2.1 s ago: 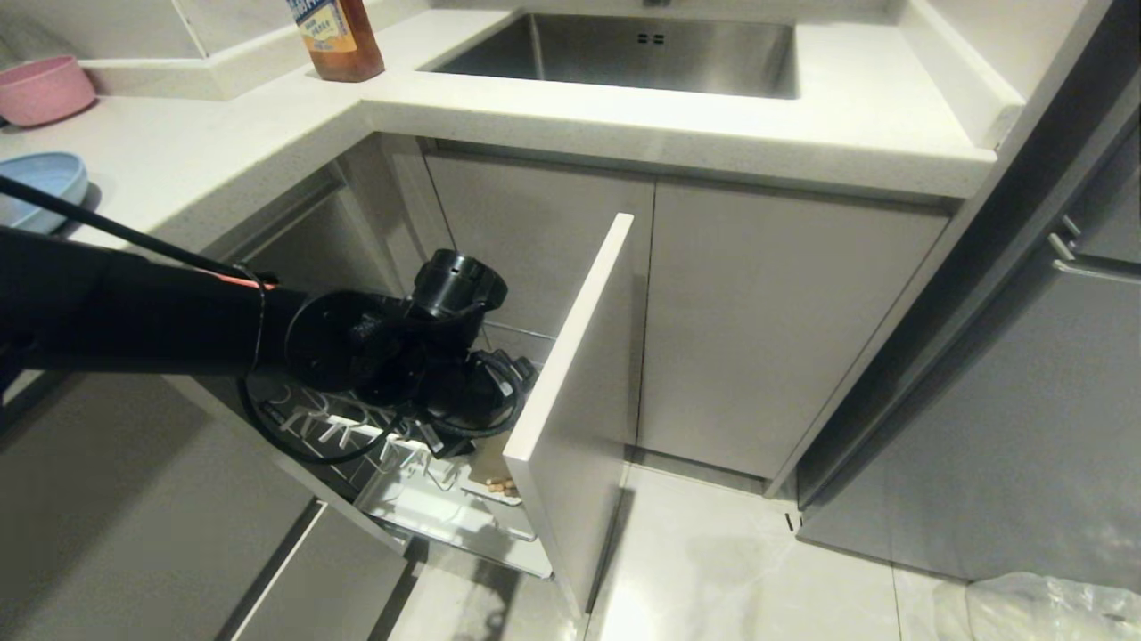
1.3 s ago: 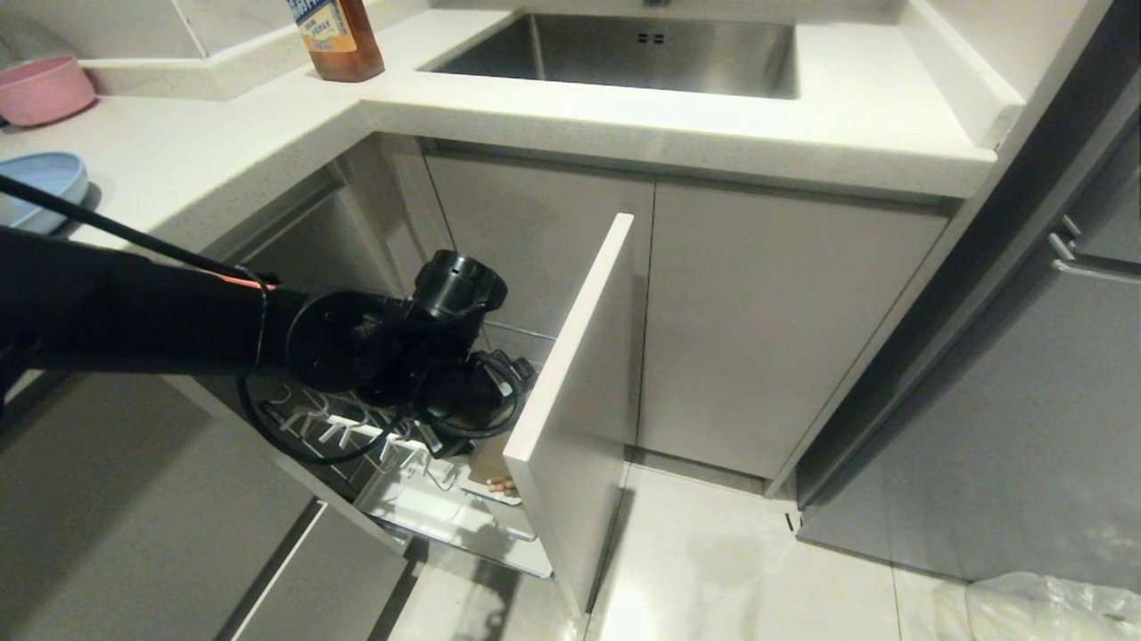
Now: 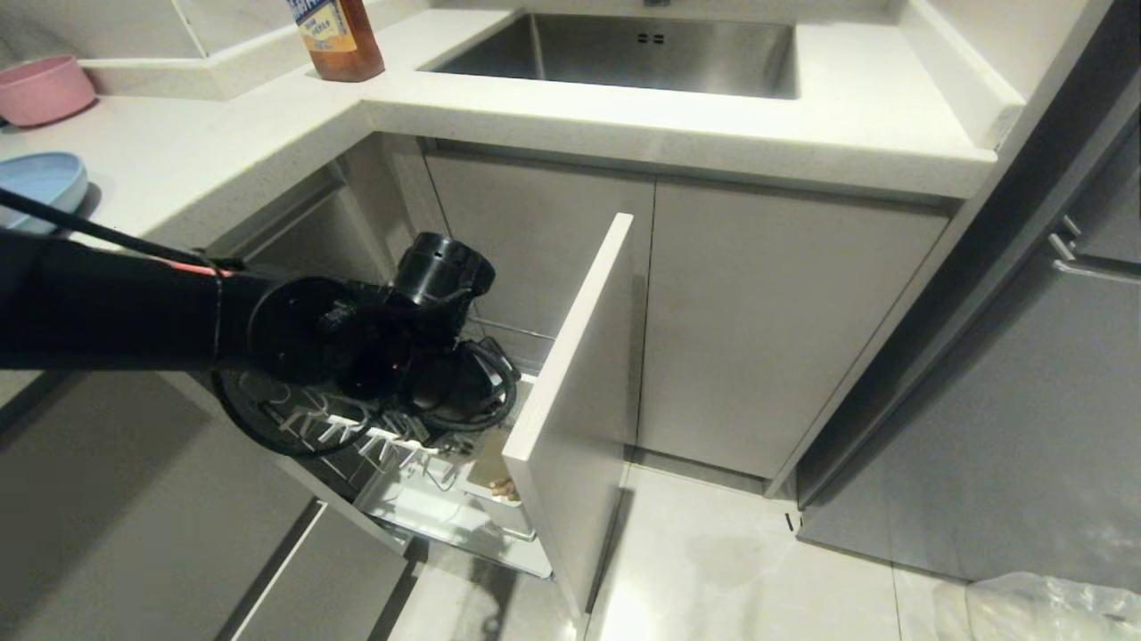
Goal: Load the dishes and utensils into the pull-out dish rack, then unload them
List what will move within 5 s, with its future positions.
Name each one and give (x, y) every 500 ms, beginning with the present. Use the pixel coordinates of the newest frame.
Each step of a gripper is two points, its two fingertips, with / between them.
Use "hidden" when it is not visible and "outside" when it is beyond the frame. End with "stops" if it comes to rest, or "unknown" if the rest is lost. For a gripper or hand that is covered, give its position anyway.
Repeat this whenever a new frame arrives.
metal fork: hidden (501, 407) (491, 376) (459, 324) (327, 197) (134, 48) hidden hidden hidden hidden hidden
robot's left gripper: (488, 408)/(490, 407) (478, 373)/(479, 371) (448, 354)/(450, 353) (414, 305)/(415, 303) (235, 155)/(236, 153) outside outside outside outside outside outside

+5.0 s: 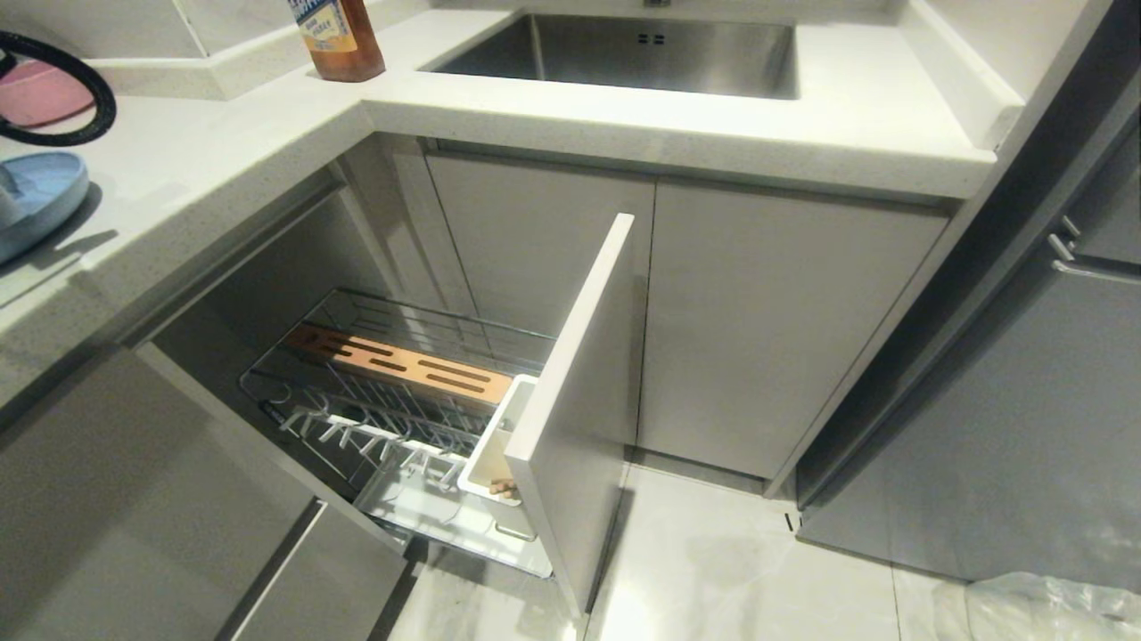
robot's left gripper: outside outside outside outside (17, 154)/(19, 153) (18, 155)/(20, 154) outside/(45, 131) outside/(20, 77) outside outside (226, 218)/(228, 217)

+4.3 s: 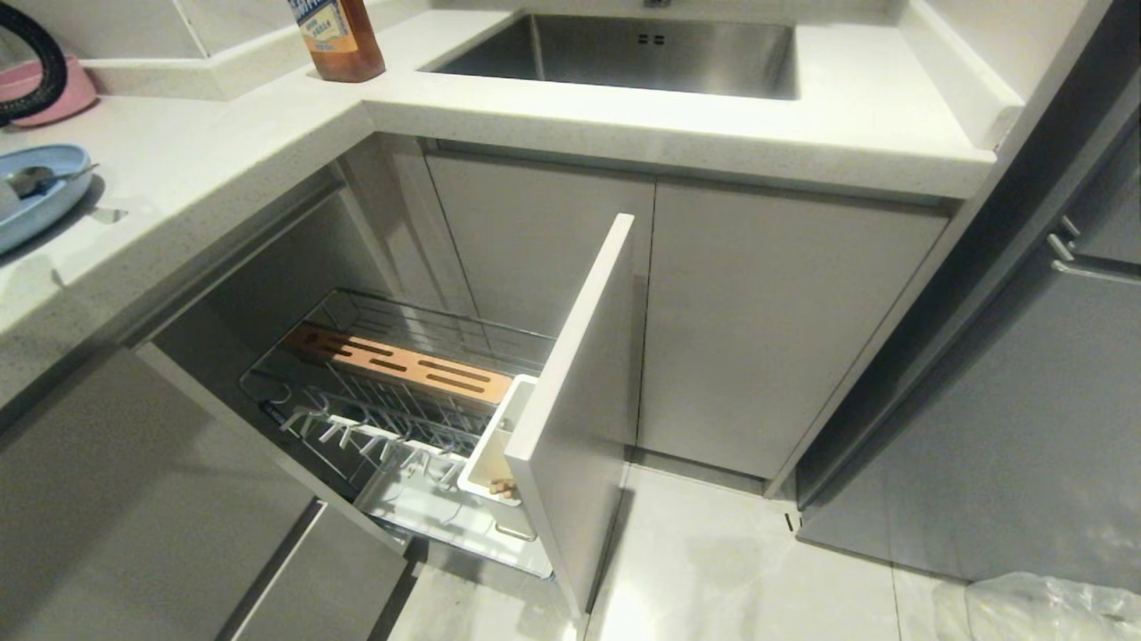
robot's left gripper: outside (80, 118)/(82, 117) (318, 318)/(320, 318) (420, 419)/(422, 418) (420, 465)/(475, 453) (403, 503)/(489, 494) (398, 502)/(493, 494) (385, 487)/(486, 477) (390, 485)/(495, 472) (401, 494)/(505, 481) (384, 493)/(488, 486)

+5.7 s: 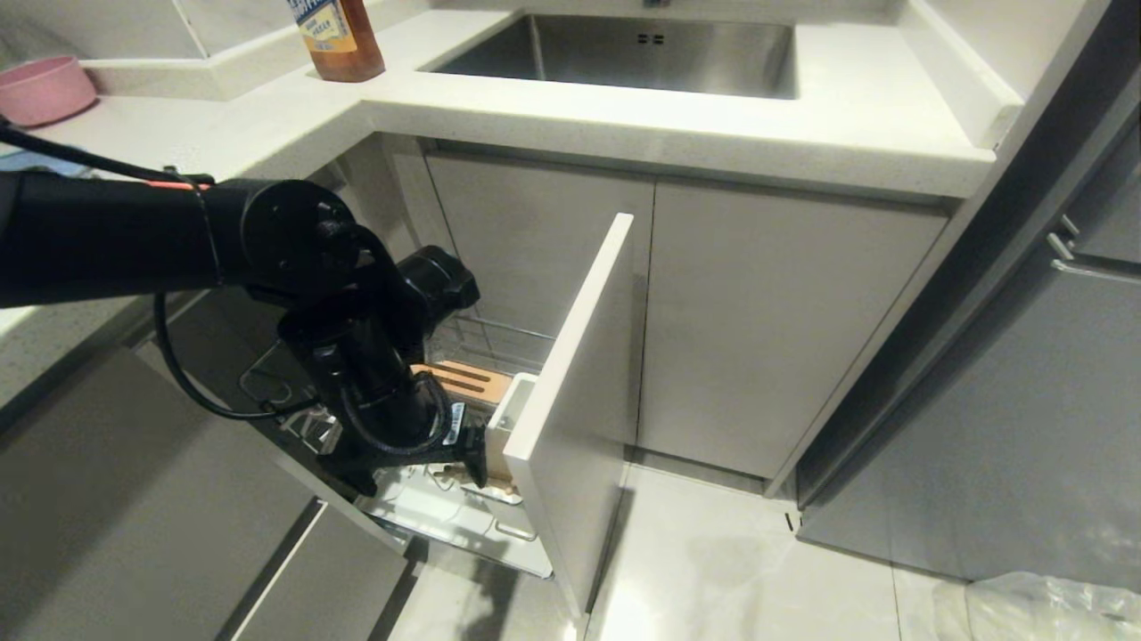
robot's left gripper: (368, 493)/(475, 488) (353, 479)/(463, 472) (347, 481)/(456, 473) (354, 490)/(462, 485) (366, 506)/(472, 502) (375, 528)/(479, 527) (390, 517)/(487, 516) (393, 520)/(489, 520) (406, 520)/(478, 520) (439, 519)/(446, 519) (443, 520)/(451, 520)

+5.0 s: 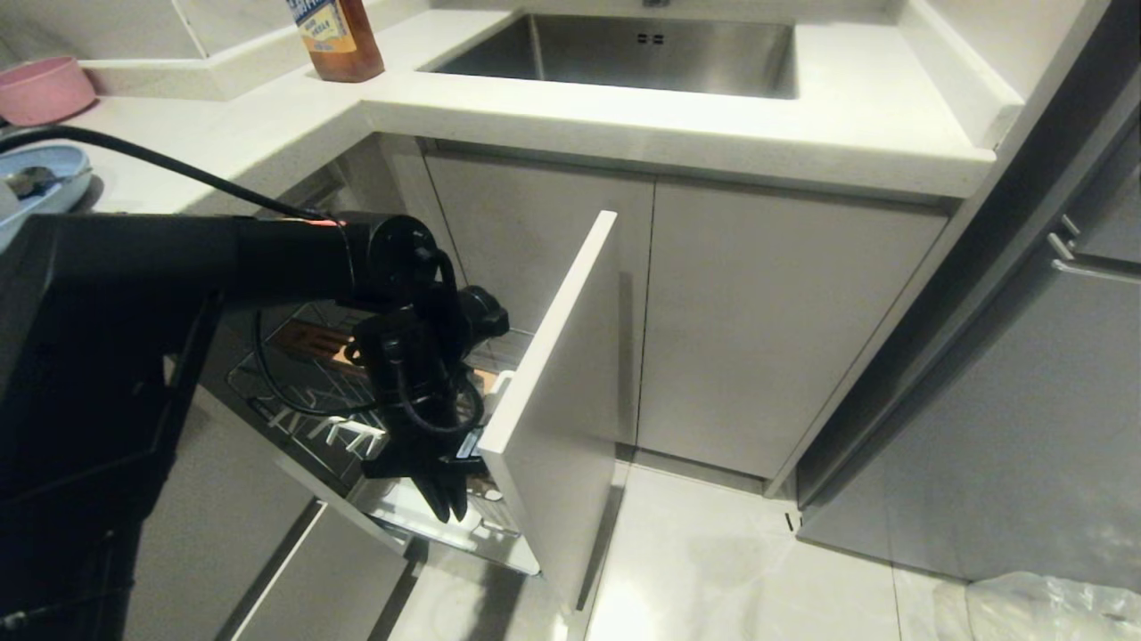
wooden chopstick: (471, 470) (461, 455) (439, 431) (415, 406) (309, 297) (197, 182) (86, 68) hidden hidden hidden hidden
robot's left gripper: (443, 520)/(451, 520) (428, 503)/(437, 503) (404, 493)/(413, 493) (377, 482)/(387, 482) (345, 449)/(356, 448) (263, 340)/(275, 338) (93, 176)/(104, 169) outside outside outside outside

